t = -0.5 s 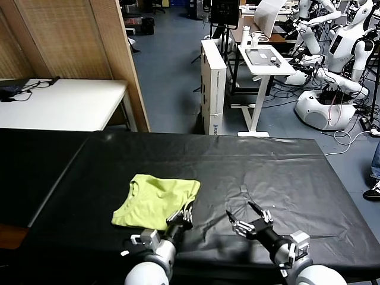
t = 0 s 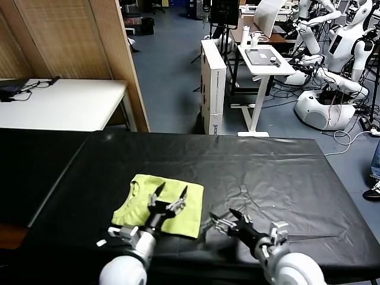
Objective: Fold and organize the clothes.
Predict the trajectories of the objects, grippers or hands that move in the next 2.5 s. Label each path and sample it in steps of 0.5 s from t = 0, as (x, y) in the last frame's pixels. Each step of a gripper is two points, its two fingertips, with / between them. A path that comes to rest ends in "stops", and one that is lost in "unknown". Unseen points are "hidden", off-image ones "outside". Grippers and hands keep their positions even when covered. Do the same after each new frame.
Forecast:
lime green t-shirt: (162, 205) (162, 205) (171, 204) (181, 202) stops
robot's left gripper: (176, 190)/(198, 193) (153, 183)/(177, 187) (145, 187)/(168, 189) (139, 186)/(163, 188) (122, 189)/(147, 190) (104, 219)/(130, 221)
robot's right gripper: (238, 209)/(217, 214) (215, 204)/(196, 205) (202, 203)/(199, 203) (220, 199)/(216, 199) (263, 181)/(241, 187) (297, 198)/(268, 203)

